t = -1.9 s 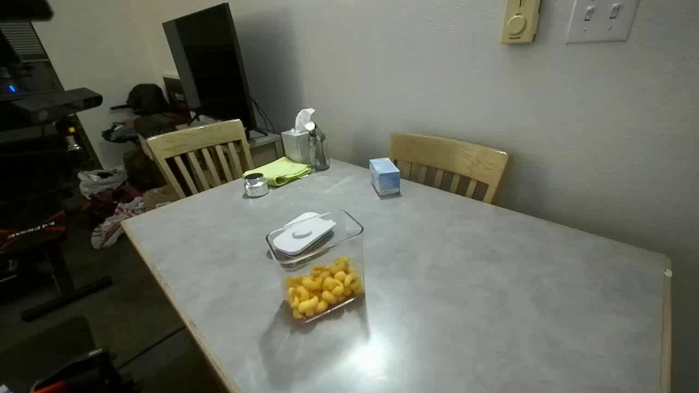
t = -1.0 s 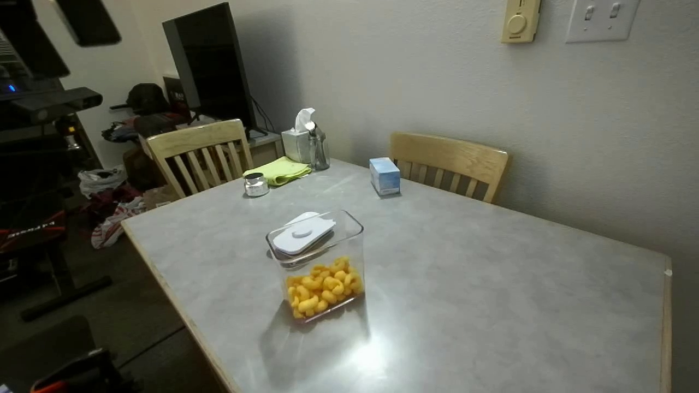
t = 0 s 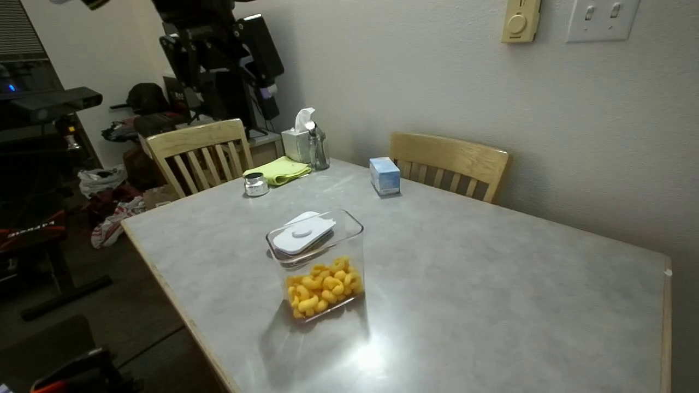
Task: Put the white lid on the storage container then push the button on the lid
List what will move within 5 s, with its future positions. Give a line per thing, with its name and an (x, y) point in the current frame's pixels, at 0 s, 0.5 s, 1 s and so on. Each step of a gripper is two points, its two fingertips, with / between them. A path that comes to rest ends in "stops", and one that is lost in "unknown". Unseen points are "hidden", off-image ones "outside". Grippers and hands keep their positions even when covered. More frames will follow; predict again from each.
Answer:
gripper: (273, 115)/(224, 117) (294, 126)/(249, 127) (301, 127)/(259, 125) (313, 148)/(275, 143) (321, 152)/(285, 148) (327, 178)/(295, 170) (326, 177)/(295, 169) (317, 198)/(286, 186) (309, 215)/(282, 201) (319, 215)/(290, 202) (313, 229)/(286, 216)

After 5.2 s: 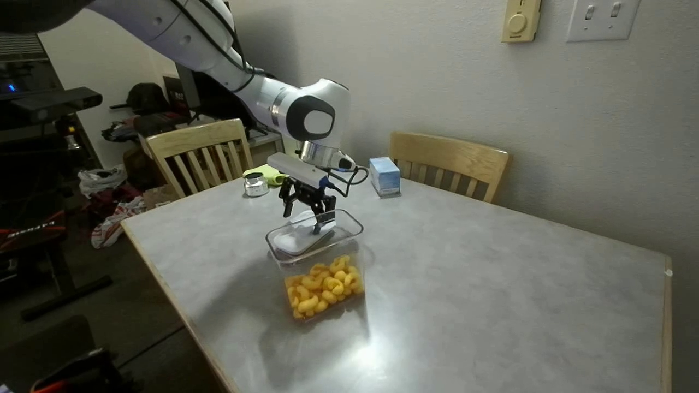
white lid with button: (303, 234) (303, 234) (303, 234) (303, 234) (303, 234) (306, 237) (307, 220) (308, 192) (309, 165) (305, 172) (302, 180)
gripper: (314, 232)/(287, 218) (319, 229)/(293, 216) (320, 228)/(294, 216) (314, 225)/(291, 217) (318, 232)/(296, 224) (315, 234)/(300, 228) (316, 230)/(301, 225) (319, 197)/(303, 193) (318, 161)/(302, 157) (325, 151)/(312, 146) (311, 163)/(302, 155)

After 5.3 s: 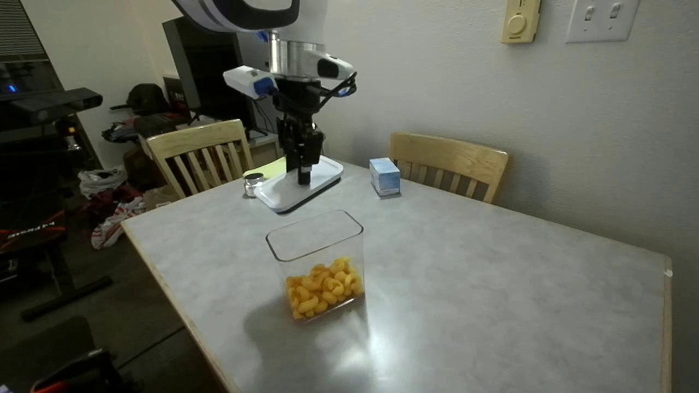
white lid with button: (299, 184) (305, 212) (304, 218) (299, 217) (300, 219) (305, 219) (299, 222) (298, 223) (299, 230) (297, 236) (295, 236)
clear storage container with yellow snacks: (318, 266) (318, 266) (316, 267) (311, 267) (309, 267) (309, 267) (308, 268) (308, 269) (306, 270) stops
gripper: (305, 183)/(293, 173) (311, 215)/(297, 203) (308, 221)/(300, 207) (300, 220)/(295, 206) (303, 220)/(298, 206) (308, 217)/(304, 203) (298, 224)/(295, 209) (298, 224)/(295, 210) (299, 231)/(297, 216) (298, 241)/(294, 224) (305, 234)/(291, 221)

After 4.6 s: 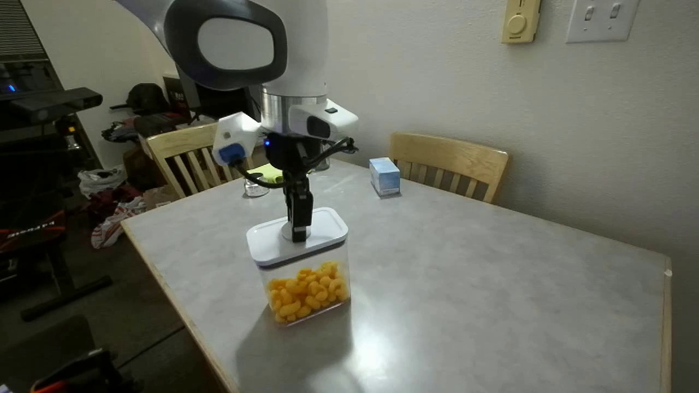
white lid with button: (297, 237) (295, 236) (294, 231) (294, 231) (294, 231) (294, 231) (294, 231) (295, 232) (298, 234) (305, 233) (312, 231)
clear storage container with yellow snacks: (303, 270) (301, 267) (299, 265) (299, 265) (299, 265) (299, 265) (299, 265) (300, 266) (304, 268) (310, 267) (317, 265)
gripper: (300, 239)/(294, 223) (306, 232)/(290, 220) (310, 227)/(284, 217) (315, 221)/(279, 208) (302, 214)/(286, 208) (289, 214)/(289, 214) (288, 223)/(288, 222) (289, 222)/(289, 222) (293, 224)/(293, 224) (299, 224)/(299, 224) (305, 217)/(305, 217)

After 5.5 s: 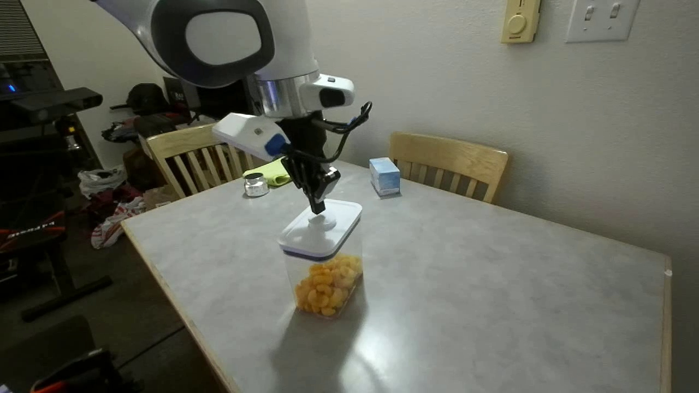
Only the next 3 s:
gripper: (319, 211)/(319, 210) (329, 200)/(328, 200) (325, 222)/(325, 221) (321, 223)/(321, 223) (316, 223)/(316, 222) (327, 206)/(327, 206) (329, 178)/(315, 174)

